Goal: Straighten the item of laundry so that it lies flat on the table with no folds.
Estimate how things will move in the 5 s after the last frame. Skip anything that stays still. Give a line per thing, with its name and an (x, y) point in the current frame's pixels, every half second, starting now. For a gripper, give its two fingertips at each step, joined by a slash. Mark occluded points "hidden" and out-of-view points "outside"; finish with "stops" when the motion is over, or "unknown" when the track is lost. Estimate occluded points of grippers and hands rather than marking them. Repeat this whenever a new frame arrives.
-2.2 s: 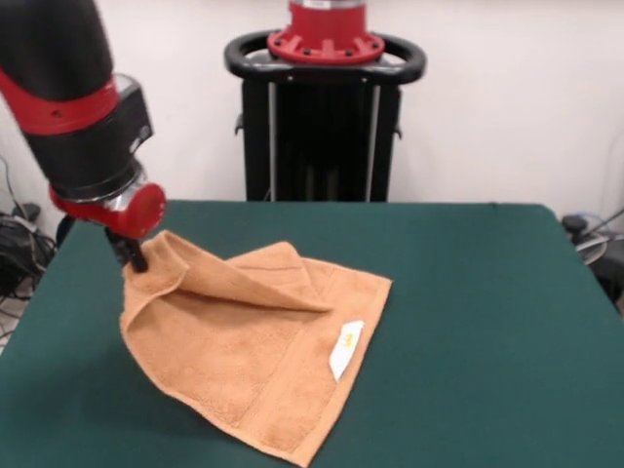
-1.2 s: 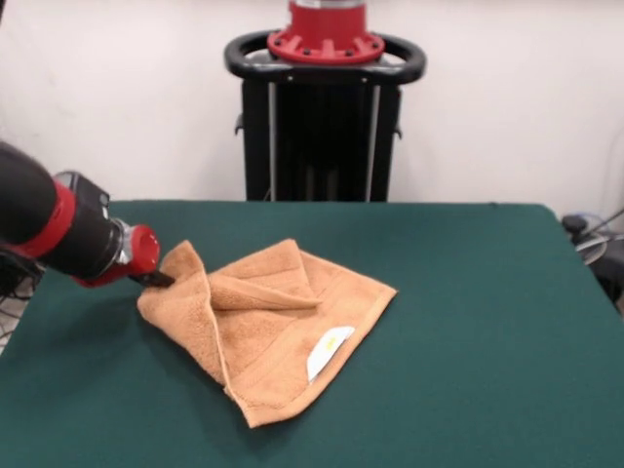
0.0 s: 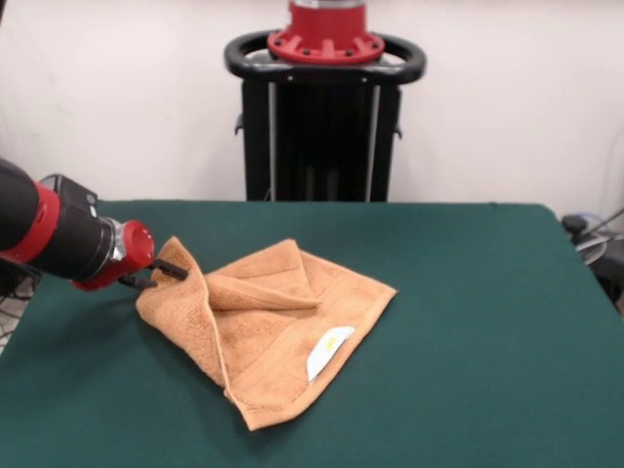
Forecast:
orange towel: (261, 322) (258, 326) (246, 341) (236, 350) stops
gripper: (186, 276)/(165, 287) (182, 280)/(160, 290) (137, 323)/(104, 333) (93, 323)/(48, 331) (95, 272)/(47, 277) (137, 269)/(93, 270) (229, 283)/(191, 283) (307, 287)/(274, 286) (322, 295)/(292, 295) (315, 300)/(286, 300) (315, 300)/(286, 299)

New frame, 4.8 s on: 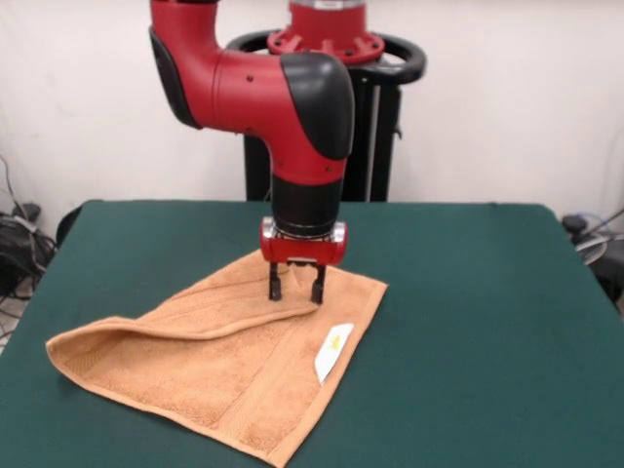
gripper: (315, 300)/(287, 299) (312, 301)/(287, 300) (293, 301)/(293, 301) (293, 301)/(293, 301) (289, 298)/(289, 298) (295, 295)/(275, 294) (300, 295)/(272, 293) (300, 294)/(272, 293) (297, 294)/(269, 292) (282, 291)/(253, 289) (288, 297)/(259, 295)

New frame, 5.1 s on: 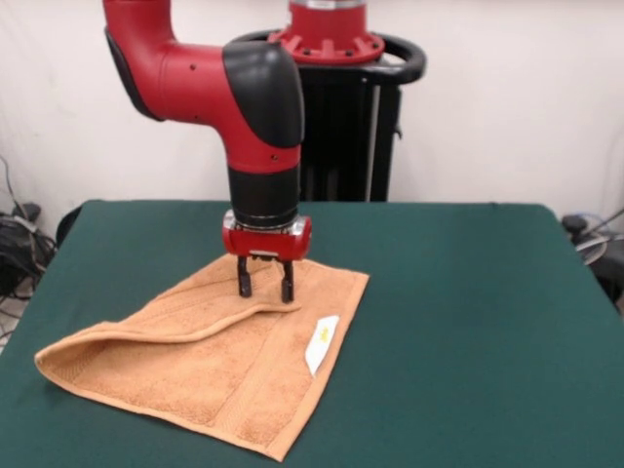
orange towel: (222, 348) (222, 348) (222, 348) (222, 348) (218, 346) (200, 328) (170, 298) (156, 278) (159, 284) stops
gripper: (288, 297)/(259, 295) (286, 298)/(258, 295) (269, 298)/(267, 298) (268, 298)/(268, 298) (260, 293)/(260, 293) (191, 231)/(191, 231) (141, 183)/(141, 183) (130, 170)/(130, 170) (158, 177)/(136, 173) (178, 181)/(156, 178) (172, 196)/(147, 192)

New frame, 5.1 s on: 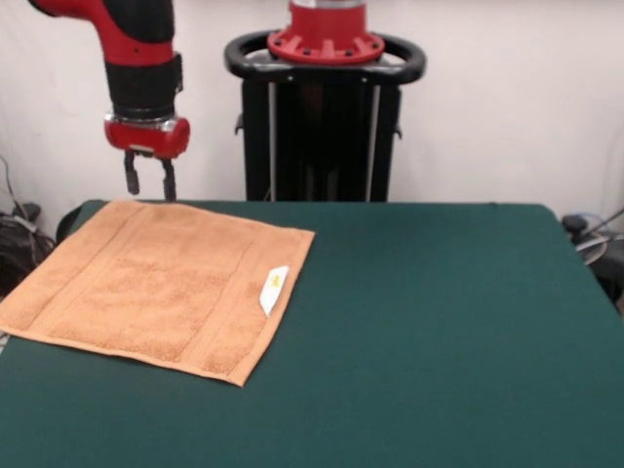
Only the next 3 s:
gripper: (171, 197)/(146, 193) (185, 206)/(156, 202) (203, 213)/(172, 208) (211, 228)/(181, 224) (213, 227)/(183, 223) stops

